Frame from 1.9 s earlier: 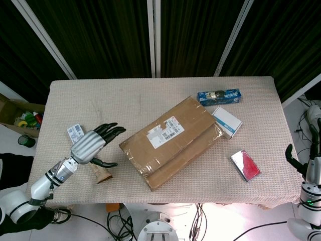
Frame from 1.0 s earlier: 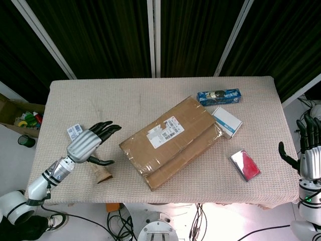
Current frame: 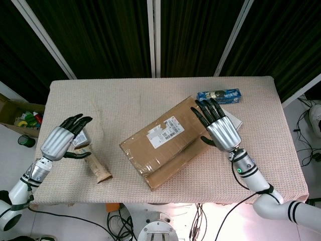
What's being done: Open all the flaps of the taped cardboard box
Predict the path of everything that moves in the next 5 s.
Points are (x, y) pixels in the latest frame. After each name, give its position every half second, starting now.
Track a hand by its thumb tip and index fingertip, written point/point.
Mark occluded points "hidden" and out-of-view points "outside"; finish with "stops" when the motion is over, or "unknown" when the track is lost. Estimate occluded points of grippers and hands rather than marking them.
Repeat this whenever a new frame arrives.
left robot hand: (91, 153)/(92, 118) (88, 153)/(90, 118) (86, 151)/(86, 116) (79, 146)/(78, 111) (80, 144)/(79, 111) (89, 144)/(82, 112) (89, 144)/(81, 112) (89, 145)/(82, 113) (86, 148)/(85, 114) (87, 150)/(88, 115) (90, 152)/(91, 118)
right robot hand: (201, 137)/(191, 107) (193, 137)/(175, 104) (170, 111)/(152, 83) (159, 99)/(144, 74) (159, 94)/(147, 77) (169, 107)/(165, 105) (163, 118)/(160, 114) (162, 123)/(160, 119) (170, 125)/(167, 120) (184, 132)/(180, 128) (200, 141)/(196, 141)

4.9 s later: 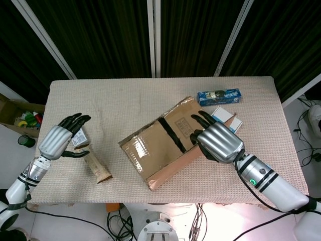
taped cardboard box: (172, 144) (173, 146) (173, 148) (173, 148) (173, 148) (173, 148) (173, 148) (173, 147) (175, 145) (179, 141) (178, 145)
left robot hand: (89, 152)/(91, 117) (92, 155)/(94, 120) (109, 160)/(114, 123) (147, 157)/(163, 125) (174, 144)/(196, 117) (178, 141)/(190, 114) (182, 139)/(199, 109) (192, 131)/(212, 101) (211, 121)/(231, 89) (229, 121)/(250, 87) (235, 122)/(257, 89)
right robot hand: (196, 141)/(192, 140) (218, 143)/(210, 143) (239, 135)/(224, 121) (252, 131)/(235, 104) (255, 134)/(240, 106) (254, 134)/(240, 107) (259, 132)/(245, 105) (263, 132)/(250, 104) (271, 132)/(258, 104) (281, 130)/(268, 101) (287, 127)/(275, 98)

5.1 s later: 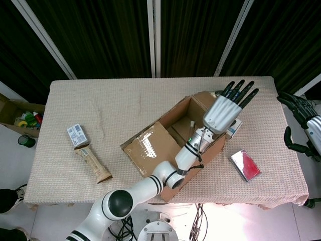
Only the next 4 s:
taped cardboard box: (177, 146) (176, 147) (176, 147) (175, 148) (171, 151) (169, 153) stops
left robot hand: (236, 122)/(258, 89) (243, 137)/(244, 103) (197, 155)/(199, 127) (177, 166)/(180, 140) (175, 174)/(180, 145) (163, 180)/(169, 148) (143, 189)/(149, 152) (127, 201)/(136, 161) (100, 174)/(101, 132)
right robot hand: (288, 127)/(277, 98) (281, 129)/(270, 101) (270, 132)/(258, 105) (265, 132)/(253, 106) (264, 131)/(252, 105) (258, 132)/(246, 106) (250, 134)/(236, 109) (245, 136)/(230, 111) (261, 139)/(249, 115)

